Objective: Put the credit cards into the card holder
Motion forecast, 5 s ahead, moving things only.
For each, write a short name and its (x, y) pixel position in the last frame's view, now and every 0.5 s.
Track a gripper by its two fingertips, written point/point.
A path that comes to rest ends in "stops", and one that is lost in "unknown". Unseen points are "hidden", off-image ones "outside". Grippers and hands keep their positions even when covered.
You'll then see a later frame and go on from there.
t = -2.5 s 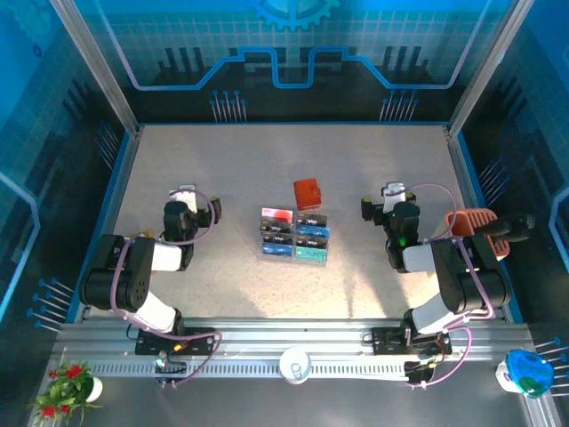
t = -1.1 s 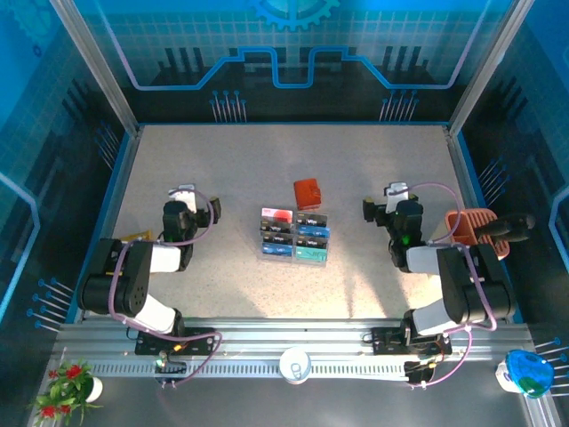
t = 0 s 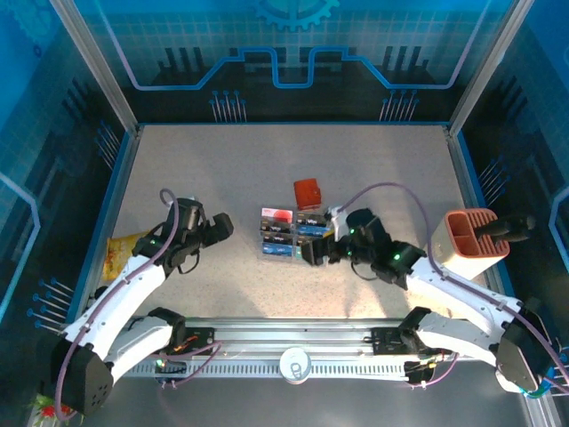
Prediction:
clear stand with credit cards: (294, 236) (294, 236) (294, 236) (296, 236) (298, 236) (318, 228) (330, 224) (337, 222) (344, 219) stops
robot's left gripper: (196, 236)/(225, 224) (193, 242)/(222, 229) (199, 246)/(229, 235) (210, 248)/(241, 242) (221, 249)/(252, 247) (241, 246)/(271, 247) (269, 236)/(299, 238) (264, 233)/(295, 235) (253, 190)/(284, 188) (281, 178)/(310, 180) (271, 190)/(298, 197)
robot's right gripper: (302, 246)/(324, 236) (286, 283)/(306, 272) (299, 255)/(322, 248) (298, 267)/(319, 262) (298, 270)/(319, 266) (317, 251)/(338, 252) (341, 239)/(363, 242) (344, 239)/(365, 242) (341, 237)/(363, 240) (340, 245)/(363, 246) (338, 246)/(360, 248)

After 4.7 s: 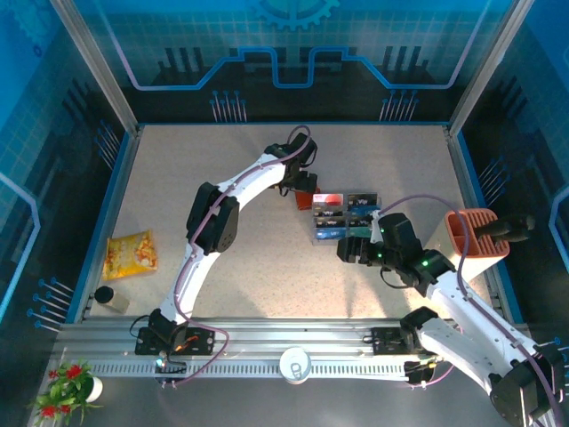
orange card holder wallet: (308, 194) (296, 203) (278, 218) (274, 221) (273, 221) (273, 221) (272, 220) (269, 219) (266, 214) (265, 210) (262, 209)
robot's left gripper: (279, 185)/(306, 189) (263, 194)/(290, 202) (239, 214)/(267, 223) (221, 235)/(253, 233) (222, 237)/(253, 231) (221, 238)/(252, 232) (221, 238)/(252, 232) (221, 239)/(252, 233) (220, 243)/(251, 235) (226, 228)/(248, 210) (241, 223)/(253, 200)
robot's right gripper: (340, 246)/(362, 247) (335, 247)/(357, 248) (313, 247)/(335, 246) (288, 243)/(305, 243) (282, 230)/(296, 232) (282, 228)/(295, 231) (283, 226)/(294, 229) (284, 224)/(286, 225) (281, 221)/(281, 222) (281, 212)/(281, 212) (274, 210)/(274, 210)

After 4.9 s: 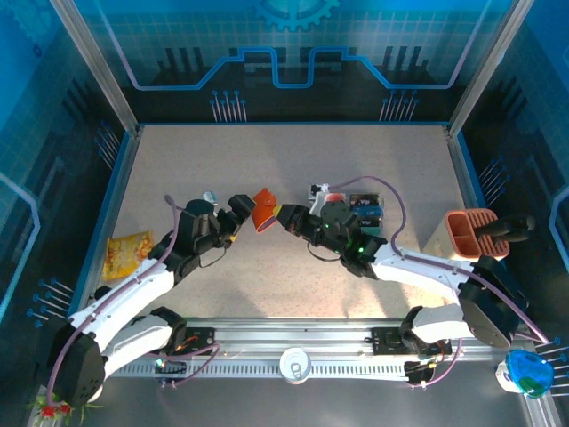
orange card holder wallet: (264, 209) (254, 209) (252, 208) (252, 211) (256, 216) (257, 218) (256, 222) (256, 221) (258, 213) stops
robot's left gripper: (239, 225)/(253, 203) (244, 213)/(248, 198) (244, 207)/(246, 199) (244, 204)/(244, 202) (251, 206)/(252, 206) (252, 208)/(253, 207) (252, 212)/(254, 211) (253, 211)/(254, 210) (252, 204)/(252, 203) stops
robot's right gripper: (276, 210)/(276, 210) (268, 210)/(268, 210) (267, 210)/(268, 210) (276, 222)/(280, 224) (284, 214)/(299, 213) (265, 217)/(281, 214) (266, 222)/(272, 221) (291, 246)/(292, 246) (290, 235)/(304, 236) (265, 206)/(283, 208) (279, 214)/(291, 218)

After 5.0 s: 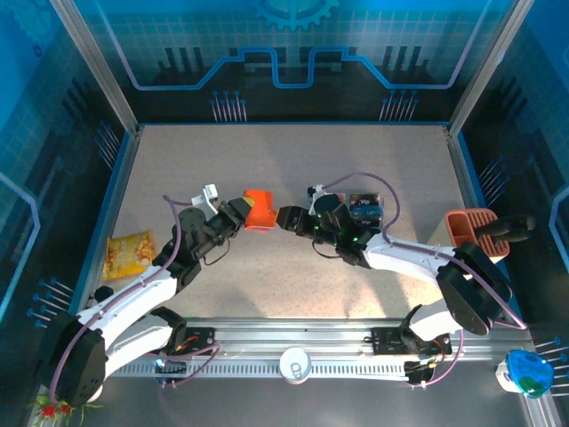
orange card holder wallet: (259, 210) (259, 209) (259, 202) (260, 198) (260, 198) (262, 199) (262, 203) (265, 222) (271, 251) (275, 259) (277, 260)
robot's left gripper: (251, 201)/(252, 200) (251, 200)/(252, 199) (252, 193)/(252, 192) (253, 190)/(253, 189) (255, 191)/(255, 190) (255, 191)/(255, 190) (255, 191)/(255, 190) (250, 214)/(255, 205) (249, 228)/(257, 220) (250, 235)/(263, 229) (266, 240)/(284, 240)
robot's right gripper: (279, 214)/(291, 218) (280, 213)/(289, 217) (275, 208)/(280, 213) (270, 206)/(274, 211) (276, 205)/(278, 210) (275, 205)/(276, 209) (275, 207)/(275, 207) (282, 225)/(282, 225) (284, 251)/(284, 252) (288, 257)/(288, 258) (290, 259)/(290, 259)

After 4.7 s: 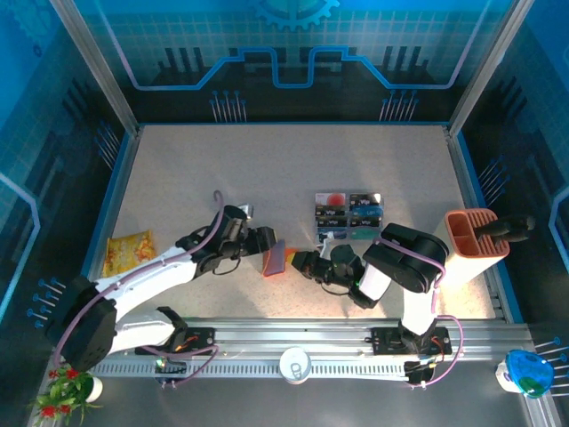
robot's left gripper: (257, 240)/(273, 237) (258, 247)/(277, 248) (243, 252)/(262, 253) (239, 256)/(256, 259) (240, 254)/(258, 256) (242, 252)/(260, 255) (241, 253)/(259, 255) (241, 253)/(259, 255) (242, 253)/(260, 255) (241, 255)/(259, 257) (239, 261)/(257, 262)
robot's right gripper: (289, 258)/(289, 259) (294, 261)/(294, 262) (303, 265)/(303, 265) (304, 264)/(304, 264) (313, 257)/(317, 262) (316, 224)/(326, 226) (322, 252)/(330, 251) (313, 245)/(318, 245) (312, 235)/(317, 235) (302, 224)/(307, 223) (285, 247)/(290, 246)

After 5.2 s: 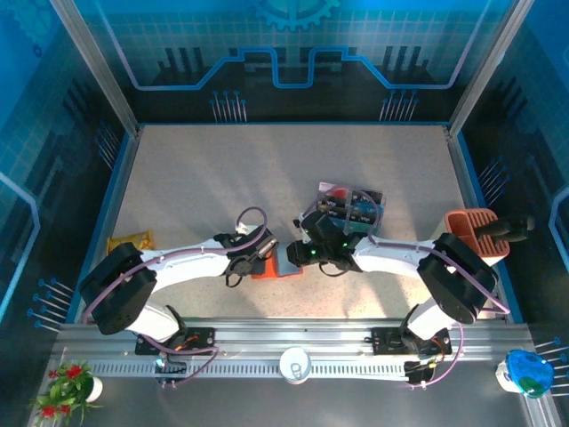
robot's left gripper: (239, 261)/(257, 262) (248, 248)/(266, 249) (269, 246)/(286, 243) (255, 266)/(272, 264) stops

